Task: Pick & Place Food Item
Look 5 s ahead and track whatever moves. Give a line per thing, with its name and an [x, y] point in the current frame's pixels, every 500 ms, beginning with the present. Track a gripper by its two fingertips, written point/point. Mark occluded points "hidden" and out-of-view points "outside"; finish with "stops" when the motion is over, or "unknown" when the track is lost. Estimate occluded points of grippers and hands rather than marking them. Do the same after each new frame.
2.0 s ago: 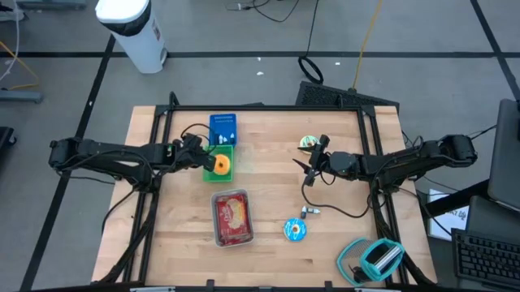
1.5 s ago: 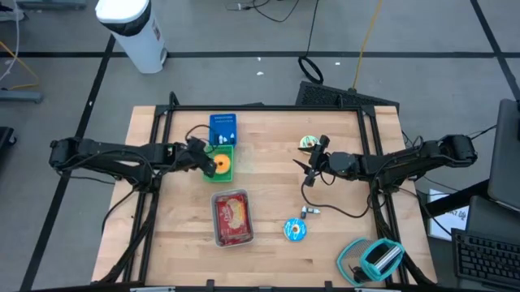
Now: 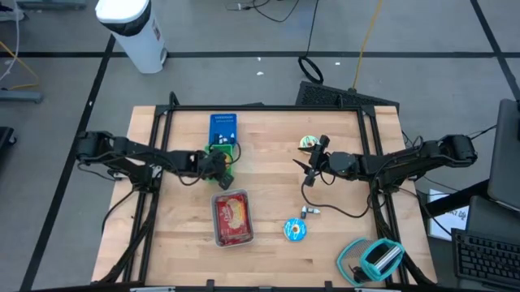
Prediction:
robot's left gripper: [226, 169]/[226, 169] [225, 164]/[225, 165] [219, 163]/[224, 170] [218, 164]/[223, 171] [226, 165]/[226, 166] [229, 160]/[229, 160] [228, 162]/[228, 162] [224, 162]/[224, 162] [224, 161]/[224, 161] [218, 161]/[222, 162] [225, 159]/[227, 160]

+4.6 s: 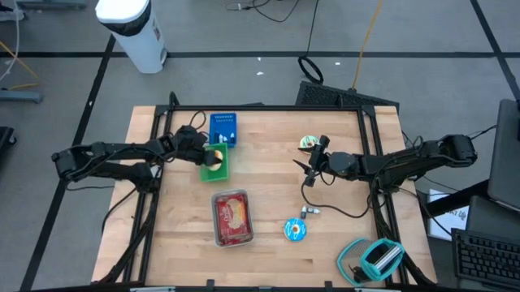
chocolate-iced toy donut: [214, 160] [222, 164] [229, 168] [234, 174] [237, 180] [241, 187] [242, 186] [243, 183] [243, 173] stops
robot's left gripper: [218, 161]/[222, 161] [227, 159]/[228, 159] [232, 167]/[232, 167] [237, 179]/[236, 179] [242, 187]/[242, 188] [241, 188]/[240, 189] [242, 185]/[235, 192] [247, 167]/[243, 175] [241, 164]/[241, 174] stops
robot's right gripper: [293, 159]/[297, 149] [293, 159]/[297, 149] [276, 164]/[277, 154] [255, 172]/[254, 161] [247, 184]/[242, 173] [249, 191]/[247, 188] [250, 194]/[250, 193] [250, 190]/[250, 189] [250, 174]/[250, 173] stops

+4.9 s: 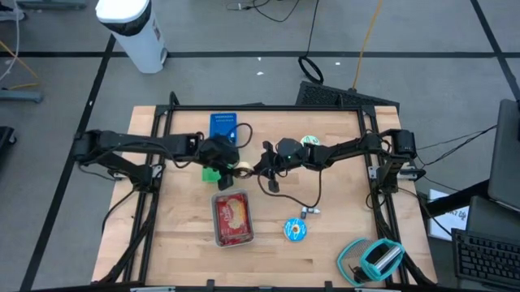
chocolate-iced toy donut: [243, 170] [244, 170] [234, 164] [219, 158] [215, 156] stops
robot's left gripper: [239, 164]/[240, 173] [242, 165]/[242, 171] [235, 162]/[235, 164] [214, 157]/[215, 157] [210, 153]/[210, 154] [210, 152]/[211, 153] [212, 157]/[213, 157] [211, 155]/[212, 156] [208, 151]/[215, 157] [214, 140]/[221, 146] [231, 138]/[237, 144]
robot's right gripper: [249, 173]/[249, 172] [250, 173]/[249, 172] [251, 175]/[251, 169] [260, 174]/[260, 165] [261, 174]/[260, 165] [261, 174]/[260, 165] [261, 174]/[260, 165] [261, 174]/[260, 165] [262, 175]/[261, 166] [277, 168]/[278, 160] [305, 154]/[308, 146]

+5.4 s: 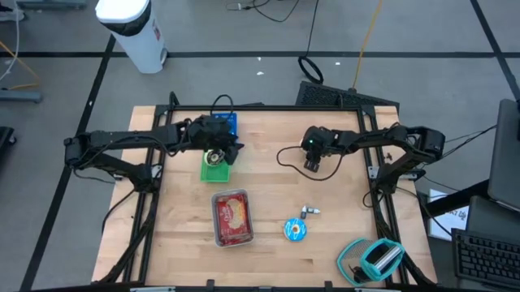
white toy donut with green stripes: [310, 144] [309, 145] [292, 151] [288, 150] [284, 148] [284, 148] [284, 148] [281, 145] [266, 149] [238, 156] [220, 157]
robot's left gripper: [238, 137]/[243, 145] [250, 139]/[255, 145] [267, 143]/[273, 148] [270, 144]/[275, 148] [272, 143]/[277, 146] [277, 145]/[281, 149] [278, 144]/[281, 147] [278, 143]/[279, 143] [265, 138]/[266, 139] [236, 154]/[236, 154] [218, 157]/[218, 157]
robot's right gripper: [306, 155]/[309, 148] [305, 155]/[306, 152] [294, 158]/[294, 157] [285, 155]/[285, 153] [284, 155]/[284, 153] [283, 154]/[284, 153] [284, 155]/[284, 153] [283, 155]/[285, 151] [292, 157]/[297, 145] [299, 156]/[305, 144] [297, 160]/[301, 148]

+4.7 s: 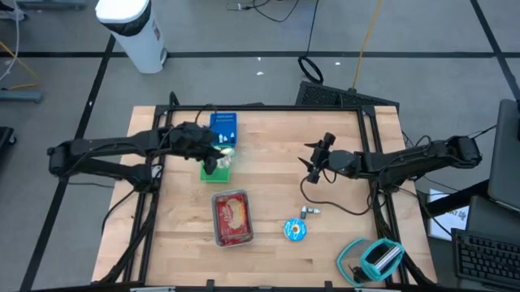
white toy donut with green stripes: [225, 157] [217, 157] [218, 161] [218, 162] [218, 161] [217, 159] [217, 160] [218, 166] stops
robot's left gripper: [225, 154]/[225, 154] [216, 156]/[216, 157] [216, 159]/[216, 159] [216, 160]/[216, 161] [215, 157]/[216, 159] [214, 155]/[215, 156] [213, 154]/[217, 159] [213, 148]/[217, 154] [216, 163]/[220, 170] [211, 156]/[217, 164] [204, 148]/[212, 155]

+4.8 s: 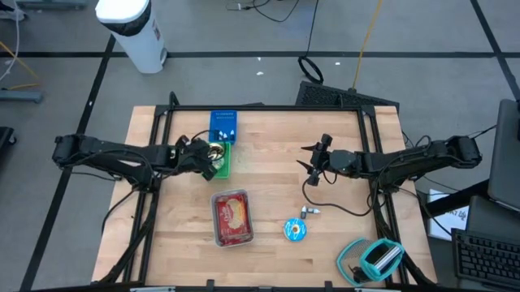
blue-iced toy donut: [295, 230] [295, 230] [295, 230] [295, 230] [295, 230] [291, 219] [281, 189] [271, 155] [266, 155] [265, 161] [264, 164]
robot's left gripper: [207, 148]/[214, 156] [211, 150]/[218, 158] [216, 148]/[223, 155] [216, 145]/[223, 153] [216, 146]/[223, 152] [222, 147]/[229, 152] [244, 148]/[249, 154] [259, 155]/[263, 165] [259, 152]/[263, 162] [259, 152]/[263, 162] [262, 161]/[264, 171]
robot's right gripper: [297, 159]/[301, 148] [294, 176]/[295, 165] [297, 218]/[294, 206] [295, 225]/[293, 213] [297, 227]/[294, 218] [293, 217]/[293, 216] [281, 171]/[281, 170] [277, 152]/[277, 151] [271, 157]/[271, 155] [271, 163]/[271, 162] [270, 163]/[270, 162]

